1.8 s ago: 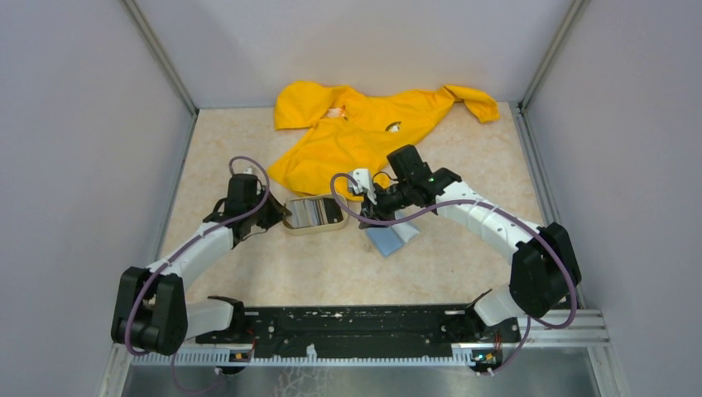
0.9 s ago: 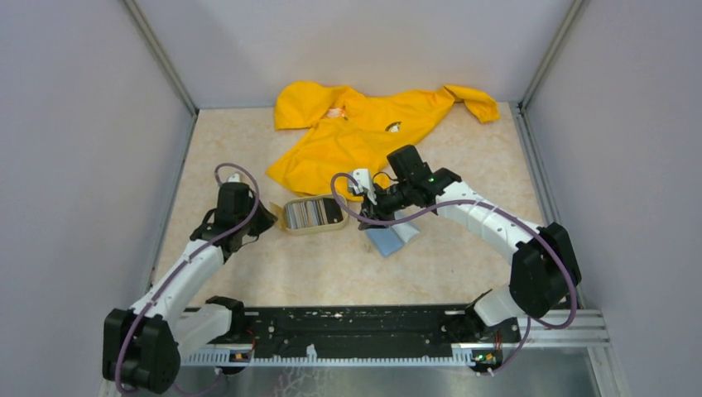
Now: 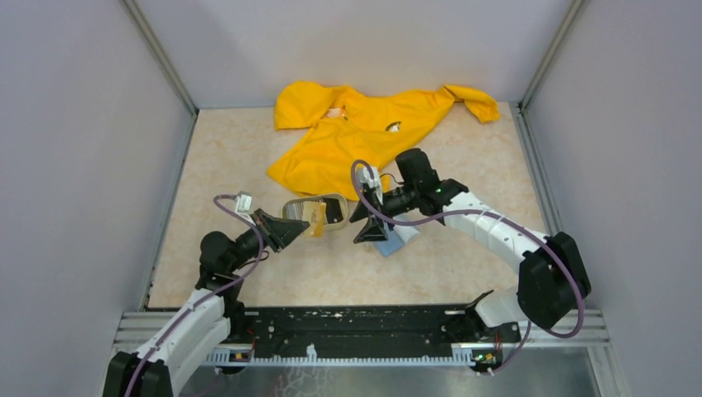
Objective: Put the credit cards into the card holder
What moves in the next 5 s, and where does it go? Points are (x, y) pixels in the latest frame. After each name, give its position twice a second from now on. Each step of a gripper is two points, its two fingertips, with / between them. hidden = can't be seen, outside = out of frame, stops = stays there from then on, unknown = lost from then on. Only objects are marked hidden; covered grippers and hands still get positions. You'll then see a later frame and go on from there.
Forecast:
gold credit card: (316, 217) (338, 215) (349, 216) (352, 220) (354, 224) (354, 226) (357, 229) (356, 230) (369, 226) (390, 220) (399, 219)
robot's left gripper: (308, 223)/(308, 223) (329, 220)/(329, 220) (344, 218)/(344, 218) (342, 215)/(348, 231) (332, 227)/(338, 251) (342, 233)/(347, 252) (352, 238)/(352, 238) (350, 239)/(350, 239) (347, 234)/(352, 243) (359, 250)/(373, 251) (363, 245)/(384, 239)
robot's right gripper: (353, 240)/(350, 221) (360, 219)/(359, 199) (358, 213)/(357, 203) (358, 213)/(358, 213) (360, 218)/(360, 217) (360, 220)/(360, 219) (359, 224)/(358, 220) (360, 223)/(358, 217) (362, 211)/(362, 211) (400, 210)/(400, 210) (402, 209)/(402, 209)

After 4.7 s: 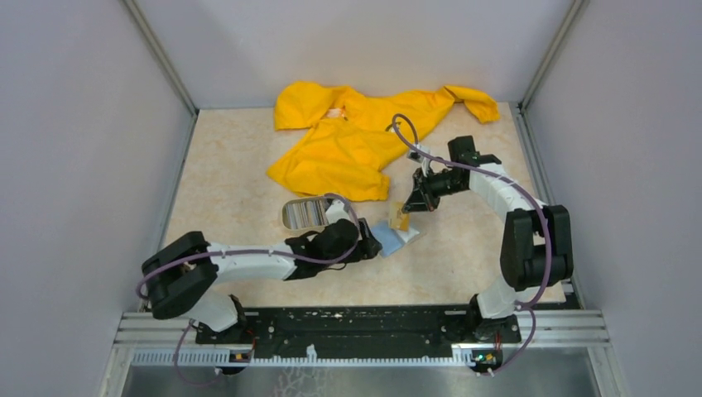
gold credit card: (399, 217) (398, 220) (397, 223) (392, 232) (385, 240) (382, 242) (382, 243) (382, 245) (382, 247) stops
light blue card holder: (392, 236) (385, 241) (378, 247) (373, 250) (370, 250) (371, 250) (373, 249) (374, 249) stops
robot's left gripper: (359, 248)/(380, 244) (361, 245)/(376, 242) (356, 249)/(356, 249) (338, 253)/(341, 254) (338, 246)/(356, 253) (361, 259)/(367, 260) (348, 259)/(355, 260) (348, 256)/(350, 256) stops
robot's right gripper: (402, 210)/(402, 209) (403, 209)/(403, 208) (402, 209)/(402, 209) (393, 233)/(393, 232) (387, 235)/(387, 234) (385, 233)/(385, 233) (385, 236)/(386, 236) (386, 237)/(386, 236) (386, 240)/(386, 240) (385, 244)/(386, 244) (384, 245)/(385, 245)

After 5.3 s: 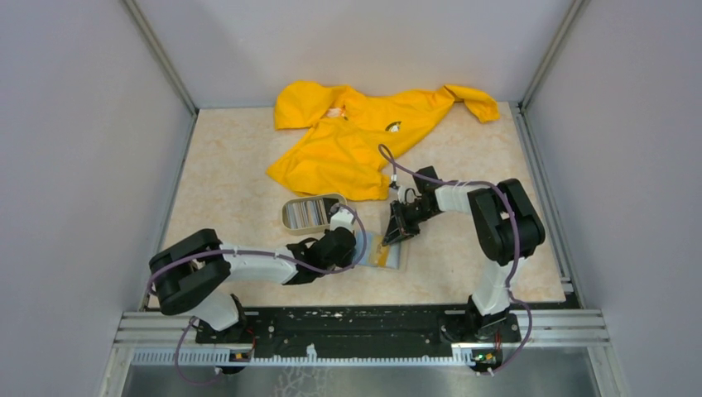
robot's left gripper: (353, 250)/(354, 250) (351, 249)/(361, 252) (384, 256)/(388, 258) (394, 258)/(398, 259) (383, 252)/(390, 254) (379, 249)/(388, 252) (377, 249)/(390, 256) (343, 237)/(364, 246) (345, 245)/(362, 251) (359, 257)/(371, 260) (358, 250)/(368, 255)
robot's right gripper: (382, 244)/(384, 244) (382, 245)/(384, 245) (382, 244)/(385, 245) (382, 244)/(385, 245) (381, 244)/(385, 245) (381, 240)/(388, 242) (390, 228)/(396, 224) (392, 248)/(389, 231) (387, 269)/(384, 260) (389, 265)/(386, 257) (389, 258)/(389, 255)

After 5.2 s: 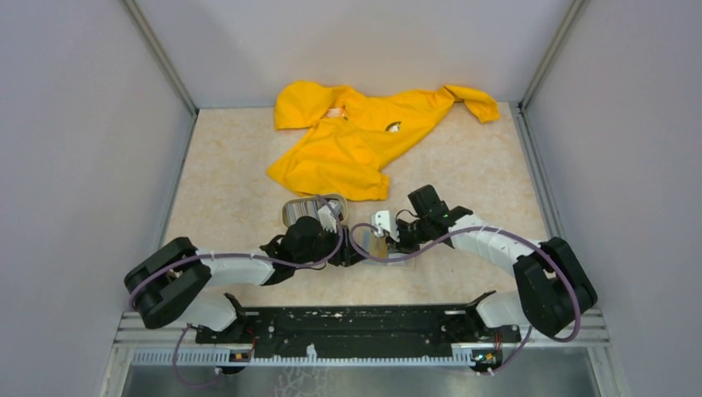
gold credit card: (380, 247) (380, 249) (379, 248) (378, 248) (378, 248) (380, 248) (384, 250) (391, 251) (395, 253) stops
robot's left gripper: (359, 252)/(368, 255) (362, 251)/(370, 253) (365, 248)/(372, 250) (364, 246)/(373, 247) (366, 248)/(375, 250) (370, 247)/(379, 249) (376, 248)/(384, 250) (389, 252)/(396, 255) (393, 248)/(401, 251) (393, 249)/(401, 252) (366, 221)/(381, 230)
robot's right gripper: (388, 252)/(388, 250) (387, 246)/(387, 245) (387, 248)/(387, 247) (386, 246)/(386, 245) (386, 247)/(386, 246) (387, 247)/(387, 246) (388, 241)/(390, 237) (390, 233)/(393, 231) (396, 238)/(398, 236) (407, 230)/(409, 228) (405, 209)/(412, 197)

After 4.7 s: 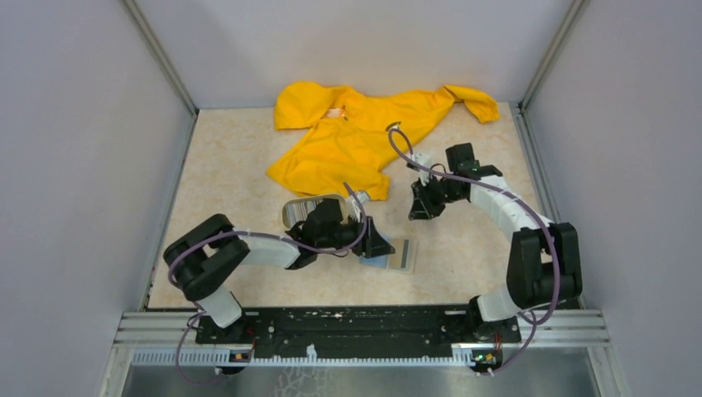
robot's left gripper: (386, 245)/(394, 249) (328, 207)/(350, 214) (291, 214)/(317, 212) (285, 219)/(311, 213) (287, 219)/(313, 210) (290, 219)/(315, 209) (300, 223)/(321, 215) (303, 220)/(324, 213) (299, 221)/(316, 213) (299, 221)/(311, 215) (294, 225)/(304, 220)
robot's right gripper: (409, 217)/(411, 215) (395, 204)/(401, 185) (394, 218)/(400, 196) stops

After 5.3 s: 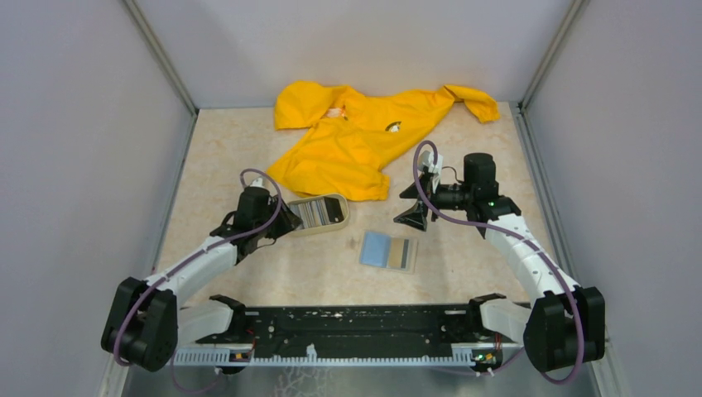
silver credit card: (294, 215) (294, 215) (296, 211) (299, 208) (321, 210) (349, 212) (364, 211) (366, 220) (364, 237) stops
robot's left gripper: (293, 225)/(300, 220) (292, 223)/(294, 223) (287, 223)/(287, 223) (283, 219)/(283, 219) (314, 223)/(314, 223) (343, 225)/(343, 225) (356, 221)/(356, 221) (354, 214)/(358, 230) (346, 216)/(353, 235) (356, 231)/(357, 236) (356, 235)/(356, 235)
robot's right gripper: (394, 217)/(399, 195) (394, 217)/(399, 196) (393, 218)/(399, 196) (393, 218)/(399, 196) (385, 231)/(387, 210) (374, 232)/(375, 215) (368, 232)/(368, 219) (367, 229)/(367, 229) (367, 246)/(367, 246) (367, 251)/(367, 250) (369, 250)/(368, 240)

